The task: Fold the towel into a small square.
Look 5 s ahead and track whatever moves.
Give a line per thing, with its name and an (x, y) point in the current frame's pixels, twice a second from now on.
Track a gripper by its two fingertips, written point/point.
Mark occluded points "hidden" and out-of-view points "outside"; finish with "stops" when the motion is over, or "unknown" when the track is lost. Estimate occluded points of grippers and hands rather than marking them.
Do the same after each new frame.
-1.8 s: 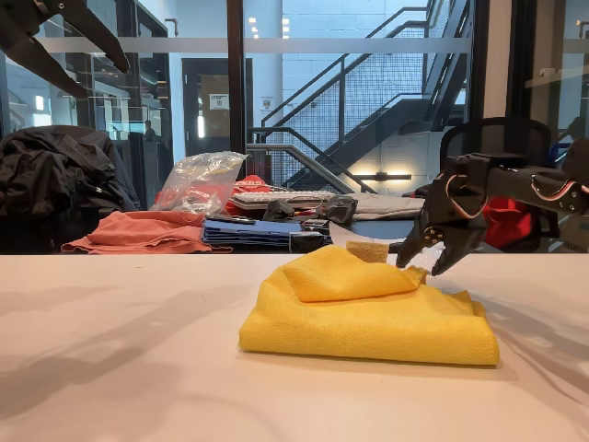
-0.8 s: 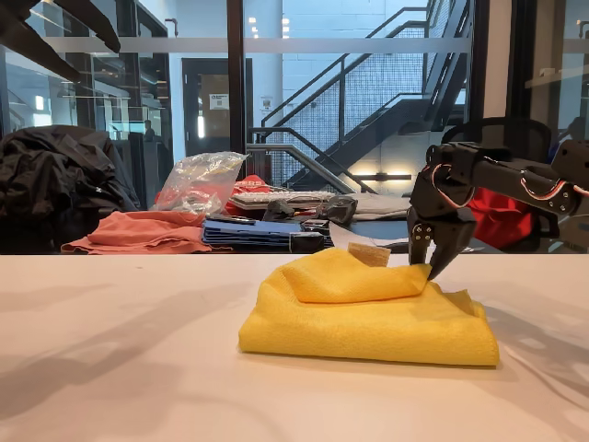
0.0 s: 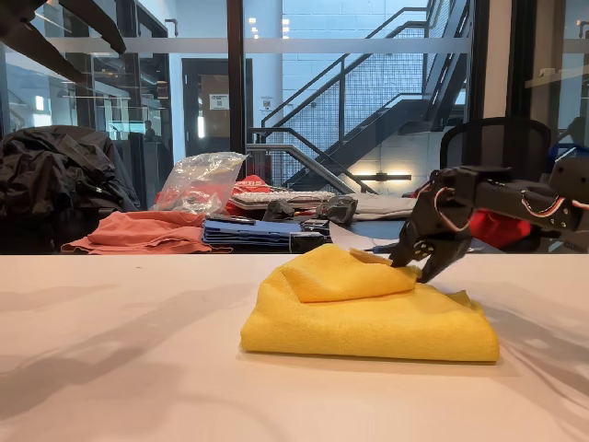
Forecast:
yellow towel: (365, 313) (366, 313) (371, 300) (376, 288) (381, 282) (382, 286) (378, 289) (385, 306) (395, 320) (396, 325) (395, 326)
left gripper: (124, 53)/(85, 82) (123, 53)/(85, 81) (118, 48)/(80, 77) (113, 43)/(75, 73) stops
right gripper: (392, 270)/(420, 284) (410, 279)/(421, 284) (408, 221)/(419, 224) (405, 164)/(417, 165) (421, 132)/(435, 132) (459, 138)/(476, 137) (466, 145)/(480, 145) (474, 189)/(488, 190) (478, 227)/(490, 230) (478, 246)/(494, 251) (473, 253)/(509, 264)

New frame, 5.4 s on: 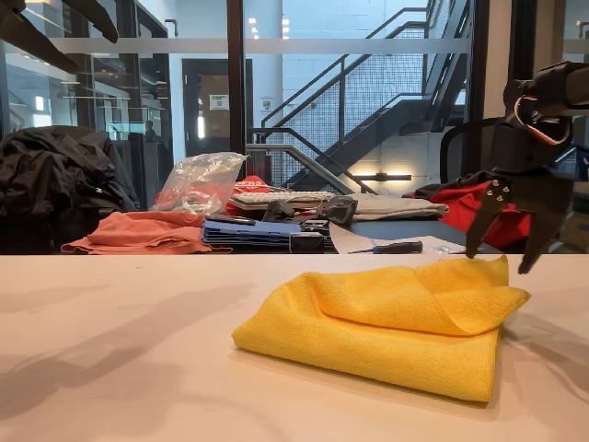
yellow towel: (394, 327) (394, 327) (394, 327) (394, 327) (392, 322) (388, 316) (387, 318) (389, 324) (389, 325) (391, 321) (394, 317)
left gripper: (116, 42)/(77, 73) (112, 35)/(73, 66) (109, 31)/(70, 63) (108, 32)/(70, 63) (109, 33)/(71, 64) (112, 34)/(73, 65) (112, 37)/(75, 68) (112, 37)/(75, 68) (117, 45)/(80, 75) (119, 48)/(82, 78) (120, 49)/(83, 79)
right gripper: (469, 258)/(522, 274) (427, 258)/(478, 272) (389, 259)/(437, 272) (380, 263)/(413, 273) (384, 245)/(396, 248) (345, 210)/(368, 217) (310, 197)/(364, 228) (313, 205)/(378, 234) (352, 211)/(423, 238) (370, 224)/(418, 236) (380, 240)/(399, 233)

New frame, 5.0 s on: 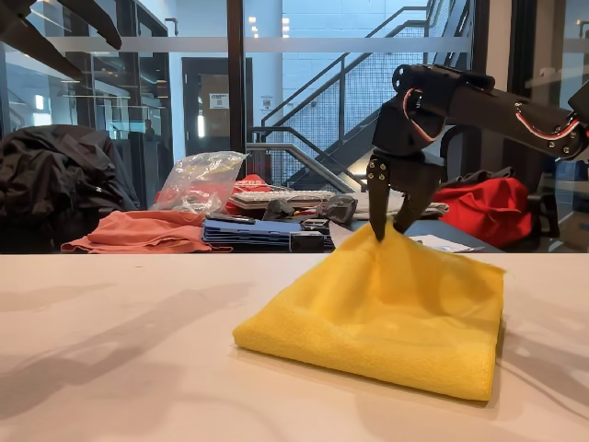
right gripper: (380, 240)/(399, 233) (374, 215)/(407, 222) (375, 187)/(424, 213) (348, 262)/(352, 264) (401, 272)/(407, 271) (395, 206)/(399, 209) (414, 269)/(421, 269) (413, 257)/(418, 259) (406, 228)/(411, 231) (395, 188)/(400, 192) (384, 148)/(389, 153)

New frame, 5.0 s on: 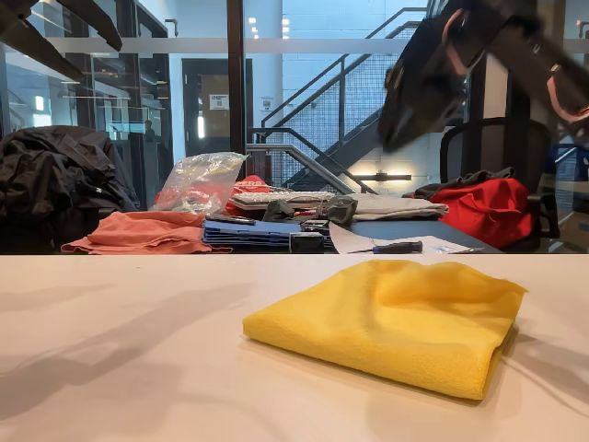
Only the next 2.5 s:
right gripper: (384, 148)/(389, 153) (399, 168)/(404, 173) (414, 188)/(420, 192) (433, 146)/(439, 151) outside outside

